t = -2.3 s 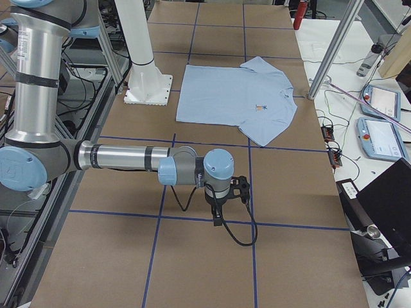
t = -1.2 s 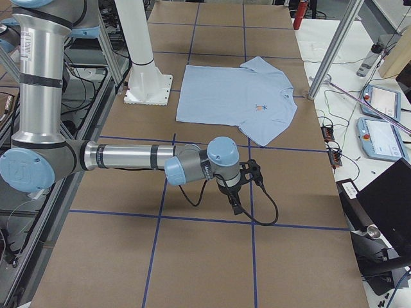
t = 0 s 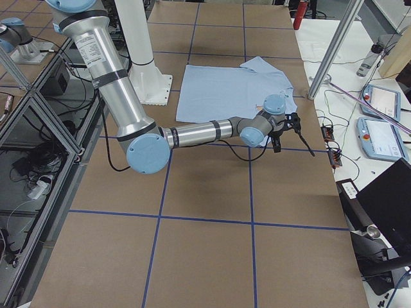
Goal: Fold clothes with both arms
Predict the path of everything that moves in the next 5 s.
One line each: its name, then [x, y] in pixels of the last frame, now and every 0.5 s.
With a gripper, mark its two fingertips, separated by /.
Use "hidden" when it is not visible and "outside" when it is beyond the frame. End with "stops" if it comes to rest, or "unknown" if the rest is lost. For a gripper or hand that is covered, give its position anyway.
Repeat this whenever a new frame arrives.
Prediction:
robot's left gripper: outside outside outside outside outside outside outside outside outside [253, 2]/[248, 7] [260, 23]/[258, 27]
robot's right gripper: [272, 135]/[276, 151] [269, 132]/[271, 146] [263, 137]/[265, 147] [261, 141]/[263, 149] [263, 142]/[263, 143] [265, 134]/[265, 134] [266, 115]/[266, 115] [263, 108]/[263, 108] [262, 101]/[261, 107] [269, 97]/[271, 107] [281, 113]/[286, 127]

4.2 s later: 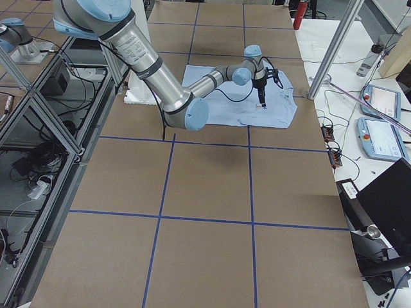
robot's left gripper: outside [257, 12]/[254, 17] [260, 30]/[260, 35] [260, 47]/[261, 50] [261, 53]/[261, 56] [259, 56]/[259, 60] [258, 58]/[259, 60] [260, 60]/[260, 60] [259, 69]/[259, 70] [258, 78]/[258, 78] [257, 77]/[258, 79]
robot's right gripper: [264, 97]/[264, 106] [275, 103]/[279, 114] [284, 124]/[291, 139] [284, 133]/[293, 150] stops

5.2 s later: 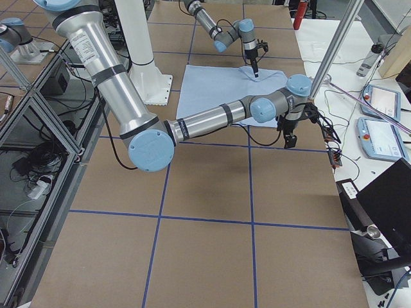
robot's left gripper: [255, 74]/[256, 78] [244, 64]/[244, 68] [224, 61]/[223, 64] [199, 60]/[198, 63] [188, 65]/[188, 68] stops
robot's right gripper: [278, 131]/[285, 147] [248, 112]/[251, 127] [213, 104]/[210, 119] [190, 104]/[185, 118] [188, 104]/[183, 118] [188, 104]/[183, 118] [188, 104]/[182, 118] [188, 104]/[182, 118] [186, 106]/[181, 119] [185, 108]/[178, 118] [185, 113]/[178, 121]

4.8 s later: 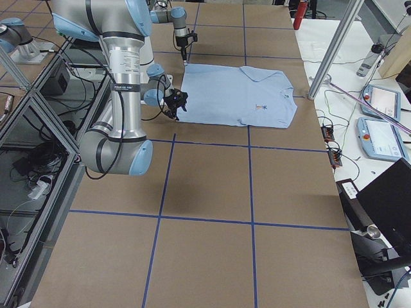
light blue t-shirt: [236, 96] [236, 96] [236, 96] [230, 93] [223, 90] [228, 90] [234, 92] [238, 93] [241, 94] stops
robot's left gripper: [186, 67]/[186, 67] [186, 67]/[186, 67] [186, 67]/[186, 67] [185, 65]/[185, 65] [176, 45]/[176, 46] [184, 33]/[184, 33] [213, 31]/[213, 31] [231, 38]/[231, 38] [245, 51]/[245, 51] [252, 61]/[252, 61] [253, 63]/[253, 63]
robot's right gripper: [185, 111]/[178, 120] [184, 114]/[177, 122] [182, 115]/[178, 121] [180, 115]/[180, 115] [174, 98]/[174, 98] [184, 90]/[184, 90] [213, 86]/[213, 87] [234, 91]/[233, 91] [254, 103]/[253, 103] [261, 110]/[261, 110] [261, 112]/[261, 112]

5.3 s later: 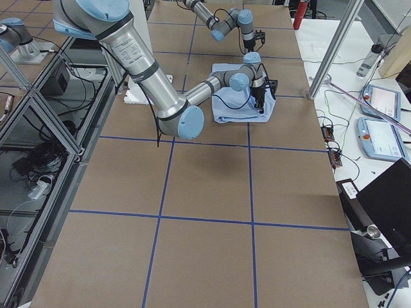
light blue t-shirt: [243, 94] [243, 94] [243, 94] [243, 94] [243, 94] [242, 92] [241, 89] [240, 85] [250, 77] [257, 73] [259, 72]
robot's left gripper: [253, 63]/[253, 63] [251, 59]/[250, 63] [232, 59]/[231, 65] [221, 63]/[220, 68] [217, 67]/[217, 70] [215, 66]/[215, 67] [213, 62]/[213, 62] [233, 54]/[233, 54] [259, 50]/[259, 50] [274, 43]/[273, 43] [273, 41]/[271, 47]
robot's right gripper: [262, 113]/[262, 113] [263, 110]/[262, 116] [263, 106]/[262, 116] [263, 107]/[262, 117] [263, 107]/[261, 117] [263, 107]/[261, 117] [262, 107]/[261, 117] [262, 107]/[261, 117] [263, 106]/[261, 116] [263, 104]/[261, 114] [257, 94]/[254, 104]

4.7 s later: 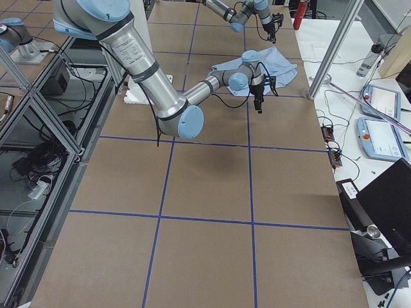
light blue t-shirt: [259, 72] [259, 72] [259, 72] [259, 72] [259, 72] [257, 75] [255, 78] [250, 82] [239, 88] [228, 94] [227, 95]
robot's left gripper: [274, 42]/[274, 44] [272, 40]/[270, 48] stops
robot's right gripper: [262, 103]/[260, 113] [255, 90]/[251, 99] [247, 90]/[245, 96] [244, 91]/[242, 97] [244, 92]/[242, 98] [243, 95]/[243, 95] [243, 95]/[242, 95] [225, 102]/[225, 102] [199, 102]/[199, 102] [190, 104]/[190, 104] [189, 97]/[188, 104]

